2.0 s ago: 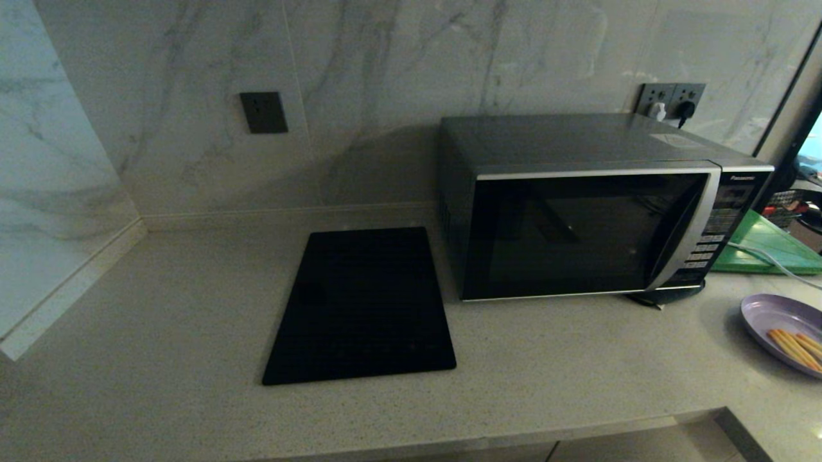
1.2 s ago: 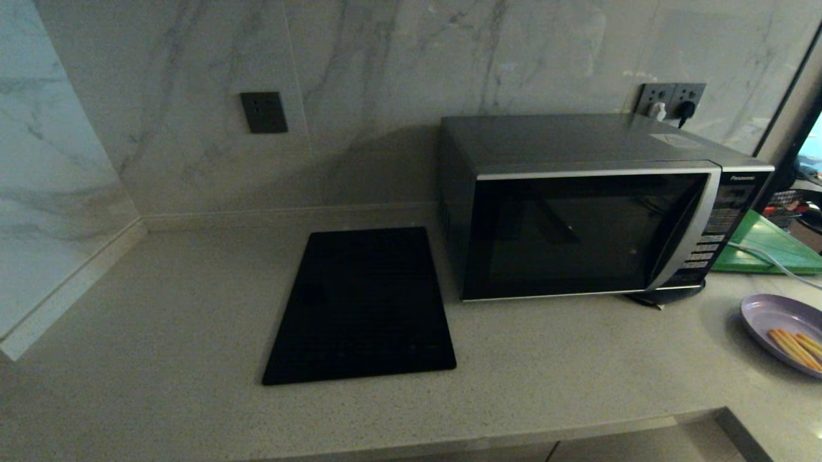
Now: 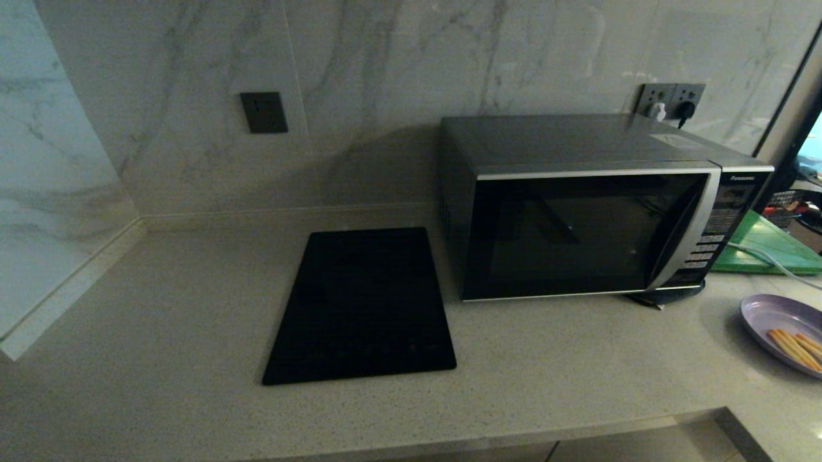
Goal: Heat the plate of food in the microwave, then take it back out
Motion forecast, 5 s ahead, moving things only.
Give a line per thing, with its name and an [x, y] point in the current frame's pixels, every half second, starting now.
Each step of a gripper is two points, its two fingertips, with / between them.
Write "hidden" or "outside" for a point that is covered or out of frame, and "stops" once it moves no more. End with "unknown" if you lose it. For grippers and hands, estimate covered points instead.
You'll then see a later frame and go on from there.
robot's right gripper: outside outside outside outside [784, 266]/outside [718, 270]/[785, 292] [713, 262]/[790, 287] [684, 262]/[761, 284] [676, 259]/[753, 280] [672, 249]/[749, 272] [667, 241]/[741, 266]

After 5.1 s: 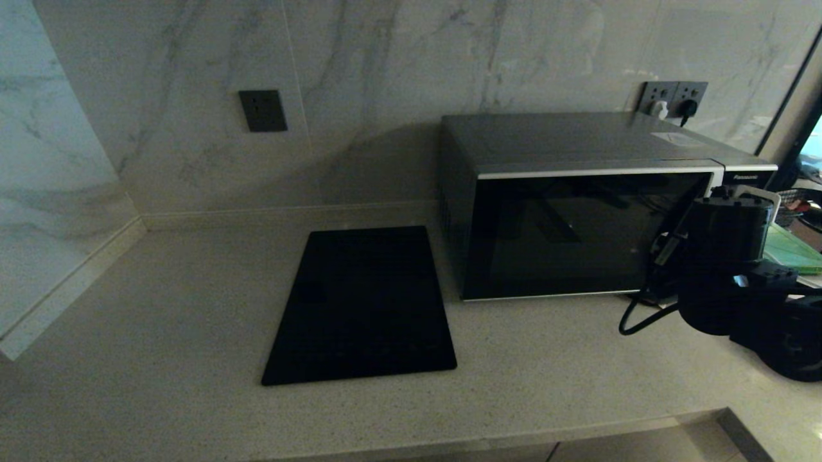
robot's right gripper: [666, 239]/[739, 265] [638, 250]/[704, 273] [635, 248]/[699, 269] [646, 241]/[710, 262] [650, 239]/[713, 260] [651, 239]/[713, 260] [658, 243]/[697, 256] [671, 255]/[673, 256] [679, 257]/[682, 258] [693, 260]/[696, 261] [705, 263]/[708, 264]

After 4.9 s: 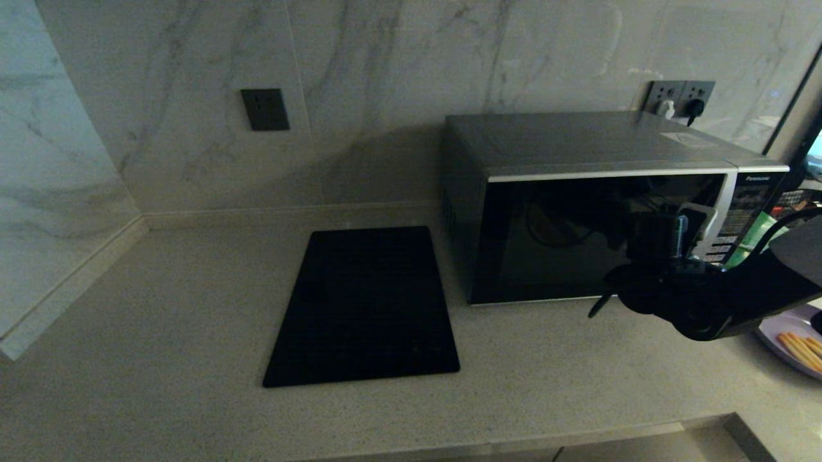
microwave door: [593, 236] [615, 245] stops
robot's right gripper: [704, 262]/[707, 264] [717, 268]/[719, 269] [701, 271]/[703, 271] [689, 269]/[690, 269] [673, 264]/[707, 277] [653, 256]/[707, 276] [651, 253]/[719, 278] [712, 199]/[806, 229] outside outside [808, 112]/outside

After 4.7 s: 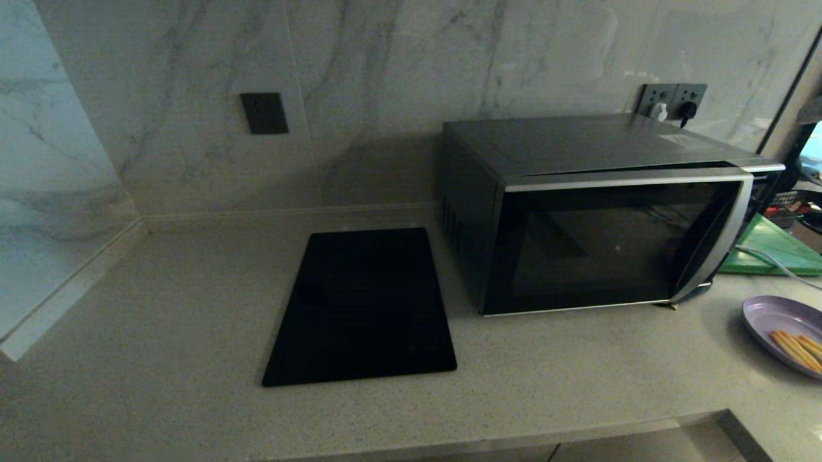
microwave door: [613, 244] [613, 244] [613, 244] [613, 244] [613, 244] [613, 244] [613, 244] [617, 245] [623, 248] [635, 258] [652, 276]
robot's right gripper: [807, 120]/outside [811, 118]/[814, 119] [759, 126]/[761, 127] [728, 147]/[730, 147] [719, 153]/[721, 153] [719, 163]/[721, 163] [719, 169]/[721, 169] [729, 172]/[731, 172] [738, 187]/[740, 187] [750, 202]/[752, 203] [784, 213]/[786, 213]

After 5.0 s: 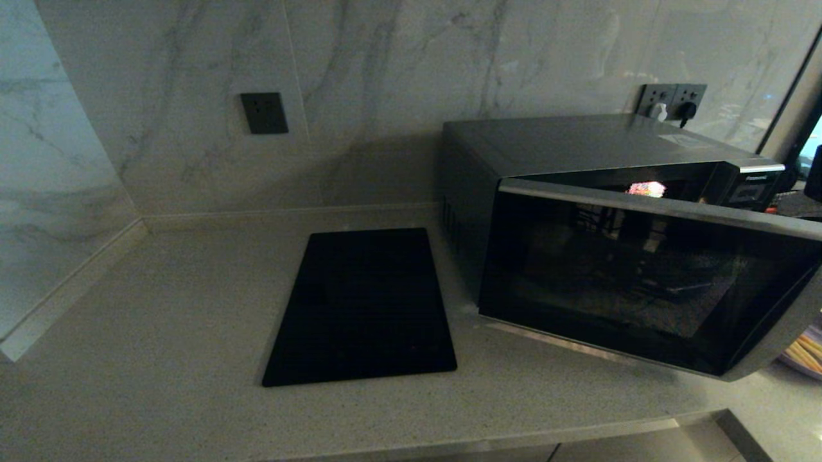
microwave door: [652, 276] [657, 292] [659, 304] [657, 316] [650, 327] [642, 335] [633, 343] [618, 350] [600, 355] [594, 356] [588, 357]
robot's right gripper: [784, 213]/[786, 213] [802, 210]/[804, 211] [784, 239]/[786, 240] [767, 261]/[769, 262] [764, 283]/[767, 284] [750, 306]/[752, 307] [730, 321]/[732, 321] [698, 337]/[700, 338] [652, 341]/[654, 341] [639, 348]/[641, 348] [633, 350]/[635, 349]

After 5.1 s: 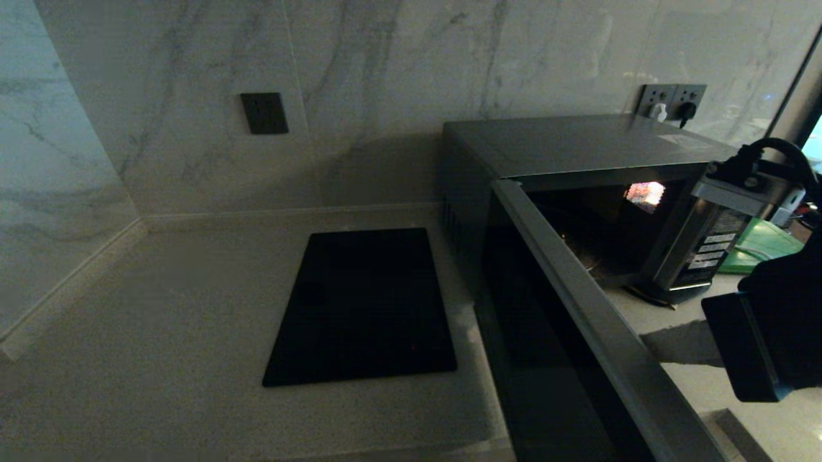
robot's right gripper: [633, 350]/[635, 350] [635, 352]/[637, 352] [649, 328]/[651, 329] [756, 280]/[758, 281] outside outside outside outside outside outside outside

